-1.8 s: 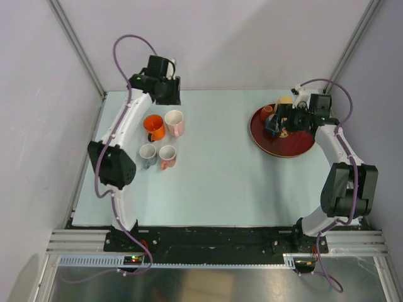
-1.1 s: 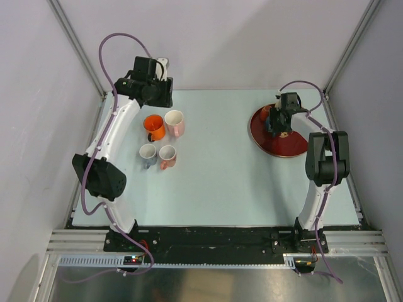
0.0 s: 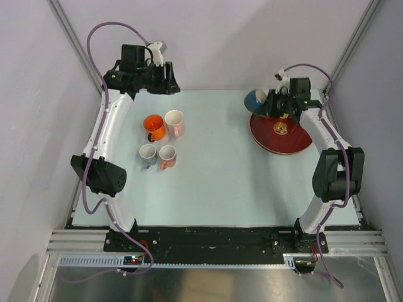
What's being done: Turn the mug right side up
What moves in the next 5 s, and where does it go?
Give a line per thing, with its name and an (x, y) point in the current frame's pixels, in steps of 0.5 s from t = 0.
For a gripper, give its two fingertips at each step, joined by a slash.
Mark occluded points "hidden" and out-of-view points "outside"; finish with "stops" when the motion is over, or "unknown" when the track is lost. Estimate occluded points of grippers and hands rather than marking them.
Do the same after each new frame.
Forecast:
dark blue mug: (256, 101) (215, 79) (207, 74) (202, 72) (200, 78) (197, 95) (197, 114) (196, 128) stops
robot's left gripper: (168, 89)/(179, 90) (193, 83)/(199, 83) (196, 78)/(202, 77) (198, 75)/(202, 74) (205, 78)/(205, 78) (204, 95)/(204, 95) (210, 122)/(210, 122) (205, 129)/(205, 129) (204, 133)/(204, 133) (201, 131)/(208, 131) (196, 97)/(204, 98)
robot's right gripper: (257, 113)/(258, 113) (218, 93)/(219, 93) (208, 89)/(209, 89) (203, 88)/(203, 88) (199, 94)/(202, 93) (234, 113)/(244, 114) (245, 118)/(258, 120) (245, 120)/(258, 124) (245, 120)/(257, 124) (246, 120)/(258, 124) (279, 110)/(296, 112)

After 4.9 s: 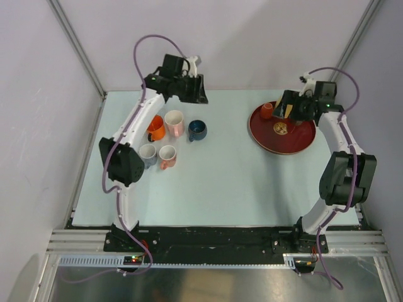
brown mug: (298, 116) (298, 116) (298, 116) (298, 116) (297, 116) (294, 117) (293, 118) (290, 122) (289, 124) (288, 122) (288, 120)
robot's left gripper: (198, 101)/(207, 102) (183, 96)/(192, 98) (184, 100)/(192, 103) (185, 109)/(194, 112) (181, 110)/(189, 115) (181, 111)/(189, 115) (180, 110)/(189, 115) (180, 111)/(189, 116) stops
robot's right gripper: (273, 113)/(290, 116) (295, 111)/(310, 104) (288, 130)/(299, 124) (296, 126)/(309, 119) (295, 125)/(307, 115) (284, 136)/(294, 128) (297, 121)/(309, 110) (294, 130)/(303, 118) (289, 137)/(298, 128) (292, 128)/(301, 124) (294, 128)/(294, 128)

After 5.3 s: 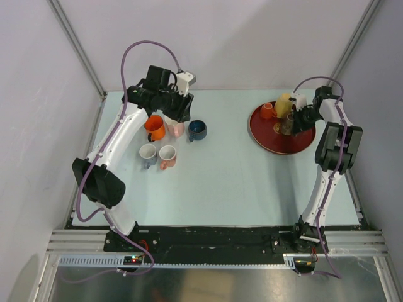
brown mug: (287, 124) (276, 115) (254, 94) (217, 77) (201, 70) (200, 71) (198, 83) (195, 120) (195, 137) (193, 151) (191, 154)
robot's left gripper: (181, 113)/(190, 119) (182, 111)/(191, 117) (181, 97)/(193, 103) (188, 85)/(196, 86) (193, 76)/(197, 75) (195, 74)/(195, 74) (197, 84)/(197, 84) (195, 123)/(195, 123) (204, 132)/(204, 132) (199, 153)/(199, 153) (196, 159)/(196, 159)
robot's right gripper: (293, 134)/(294, 133) (287, 133)/(288, 133) (258, 106)/(259, 106) (218, 79)/(219, 79) (199, 85)/(199, 85) (198, 84)/(198, 83) (197, 106)/(203, 102) (242, 109)/(258, 103) (255, 127)/(275, 120) (261, 132)/(281, 126) (261, 135)/(282, 130)

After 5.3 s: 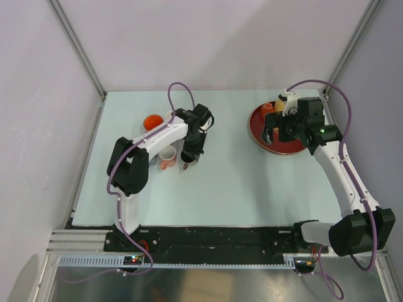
yellow mug: (283, 107) (283, 107) (283, 107) (283, 107) (283, 107) (281, 108) (281, 110) (281, 109) (283, 108) (275, 97) (238, 75)
robot's left gripper: (197, 160)/(197, 160) (194, 158)/(200, 159) (194, 151)/(202, 152) (189, 108)/(203, 114) (170, 122)/(178, 137) (166, 118)/(174, 133) (165, 120)/(174, 133) (163, 119)/(172, 131) (165, 119)/(175, 131) (179, 98)/(191, 105) (189, 82)/(199, 84)
robot's right gripper: (262, 136)/(282, 132) (261, 137)/(281, 133) (261, 138)/(280, 134) (283, 115)/(300, 107) (285, 107)/(298, 97) (278, 117)/(288, 109) (281, 110)/(295, 105) (282, 117)/(290, 114) (287, 122)/(289, 122) (280, 112)/(282, 111) (234, 92)/(236, 92)

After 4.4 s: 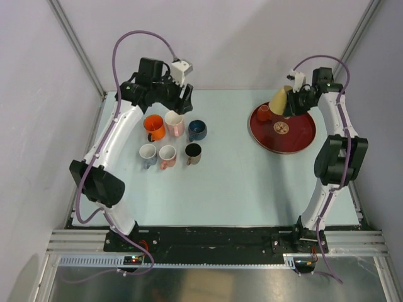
yellow mug: (280, 101) (245, 76) (217, 72) (206, 70) (206, 75) (196, 89) (173, 121) (160, 148) (149, 173) (147, 181) (146, 179)
robot's left gripper: (179, 99)/(191, 108) (187, 83)/(197, 85) (198, 75)/(203, 74) (198, 71)/(200, 70) (201, 73)/(201, 73) (196, 86)/(196, 86) (178, 119)/(178, 119) (162, 161)/(162, 161) (153, 182)/(153, 182) (150, 189)/(150, 189) (150, 182)/(151, 185)
robot's right gripper: (283, 115)/(285, 115) (240, 93)/(242, 93) (208, 90)/(208, 90) (202, 90)/(203, 89) (197, 105)/(203, 100) (230, 108)/(241, 100) (235, 112)/(248, 104) (237, 115)/(251, 108) (239, 116)/(253, 109) (250, 115)/(266, 110) (257, 118)/(274, 115)

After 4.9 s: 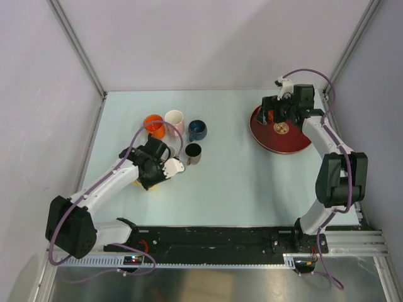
small red-orange mug: (264, 113) (264, 113) (264, 113) (264, 113) (264, 113) (264, 113) (246, 93) (223, 75) (205, 69) (197, 69) (196, 72)
robot's left gripper: (150, 183)/(151, 186) (148, 171)/(150, 176) (155, 150)/(159, 158) (144, 140)/(161, 155) (149, 139)/(164, 152) (152, 133)/(167, 145) (159, 100)/(177, 110) (176, 70)/(190, 75) (191, 70)/(199, 72) (194, 69)/(197, 69) (199, 73)/(199, 73)
robot's right gripper: (256, 118)/(273, 114) (261, 121)/(278, 116) (272, 111)/(282, 104) (269, 118)/(276, 111) (269, 122)/(273, 119) (270, 121)/(271, 120) (259, 100)/(259, 99) (217, 80)/(218, 80) (199, 82)/(200, 82) (193, 86)/(193, 85) (190, 93)/(192, 90)

